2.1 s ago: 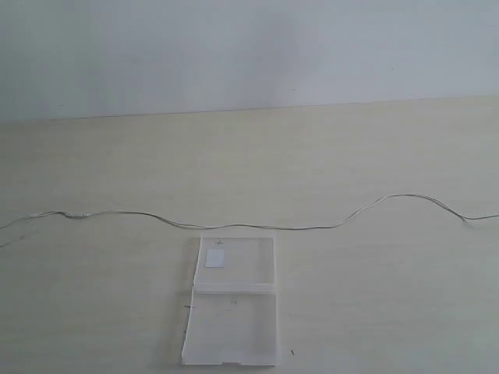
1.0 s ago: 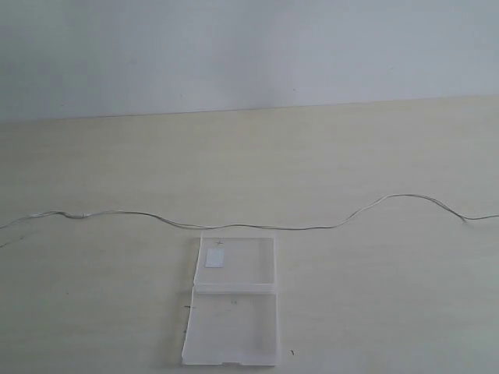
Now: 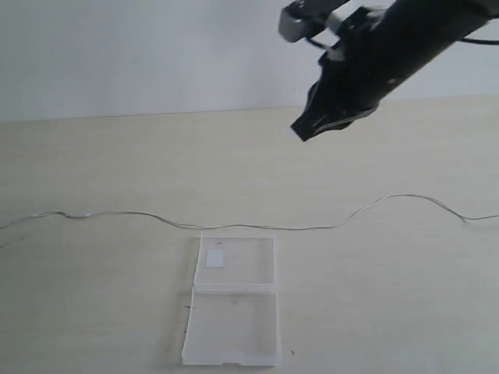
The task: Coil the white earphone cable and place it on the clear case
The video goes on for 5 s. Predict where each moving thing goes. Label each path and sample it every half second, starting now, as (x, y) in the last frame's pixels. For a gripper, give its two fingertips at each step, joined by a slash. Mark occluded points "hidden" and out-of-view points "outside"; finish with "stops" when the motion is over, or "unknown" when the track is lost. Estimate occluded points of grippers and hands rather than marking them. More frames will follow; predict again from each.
robot's right gripper: (302, 131)/(302, 131) (254, 187)/(265, 168) (253, 206)/(260, 185) (245, 220)/(250, 198) (240, 235)/(245, 213) (237, 236)/(242, 214) (241, 222)/(241, 221) (239, 169)/(239, 169) (225, 228)/(232, 208) (228, 228)/(235, 206) (228, 227)/(235, 206)

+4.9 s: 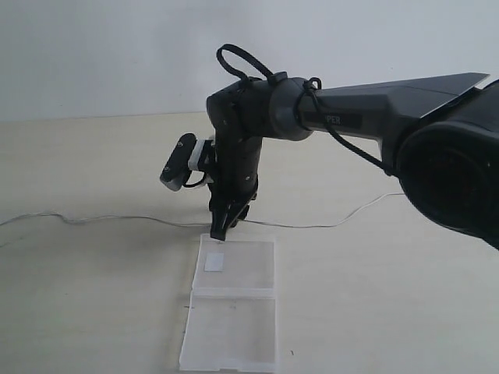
white earphone cable: (234, 221) (234, 221) (234, 222) (234, 221) (234, 221) (234, 221) (231, 195) (237, 138) (255, 137) (257, 140) (321, 109)
robot's right gripper: (228, 227)/(235, 206) (224, 229)/(231, 210) (225, 223)/(225, 222) (218, 188)/(218, 187) (196, 232)/(209, 209) (196, 228)/(202, 218) (209, 166)/(209, 165) outside outside stops

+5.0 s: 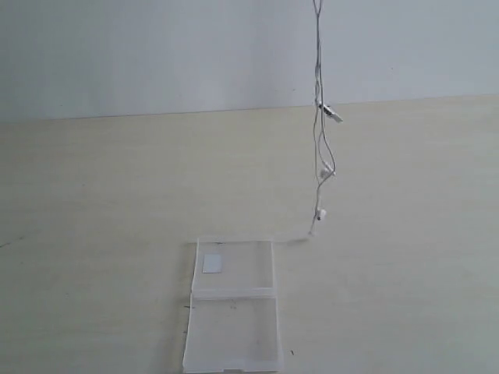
white earphone cable: (321, 109) (292, 139) (277, 121) (280, 119) (289, 130) (337, 120) (307, 118) (300, 112) (304, 103) (277, 131) (275, 136)
robot's left gripper: outside outside outside outside outside outside outside (87, 91)/(90, 94) (235, 49)/(278, 60) (279, 65)/(322, 84) (300, 81)/(302, 82)

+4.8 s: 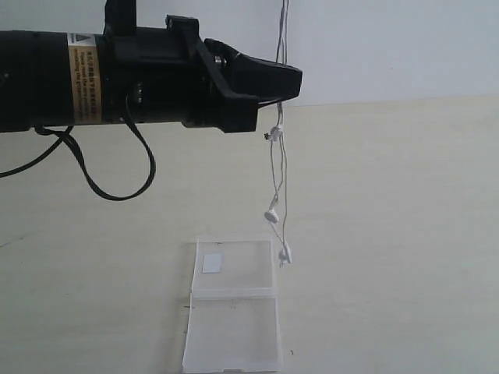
white earphone cable: (279, 132) (270, 140) (221, 66) (184, 79) (143, 83) (118, 104) (97, 117) (72, 115) (61, 115) stops
robot's left gripper: (300, 81)/(302, 82) (291, 79)/(292, 79) outside outside outside outside outside outside outside outside outside
robot's right gripper: outside outside outside (351, 131)/(357, 127) (301, 228)/(341, 190) (253, 227)/(285, 180) (235, 205)/(266, 157) (133, 144)/(194, 87) (102, 140)/(167, 104) (30, 166)/(100, 117) (59, 196)/(128, 147)

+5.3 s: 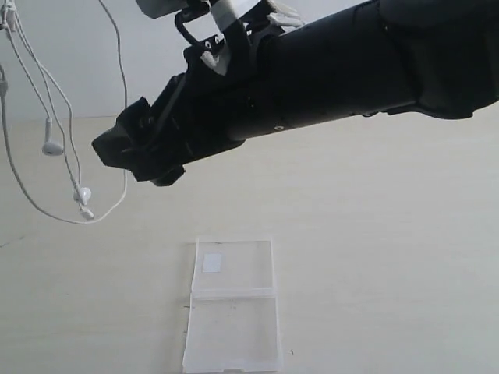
white earphone cable: (59, 117) (66, 121) (64, 130) (62, 130) (58, 125) (54, 128) (55, 129) (65, 133) (74, 137) (74, 133) (61, 120)
robot's right gripper: (98, 153)/(164, 108) (106, 128)/(159, 98) (31, 96)/(74, 76) (8, 128)/(33, 115) outside/(51, 104) outside outside (43, 180)/(44, 179) (89, 171)/(91, 170) (74, 169)/(75, 168) (61, 205)/(98, 176)

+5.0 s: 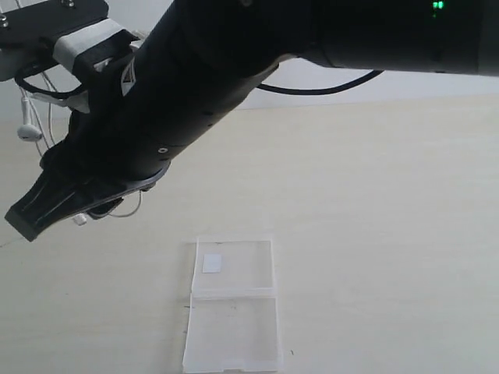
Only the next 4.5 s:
white earphone cable: (61, 120) (60, 113) (67, 108) (59, 106) (44, 95) (41, 92) (37, 90) (38, 91) (46, 93) (49, 93)
robot's right gripper: (61, 205)/(98, 176) (32, 209)/(108, 157) (58, 209)/(137, 150) (65, 138)/(149, 89) (2, 106)/(95, 66) outside/(70, 48) outside/(64, 47) outside/(61, 38) outside/(65, 58) outside/(62, 30)

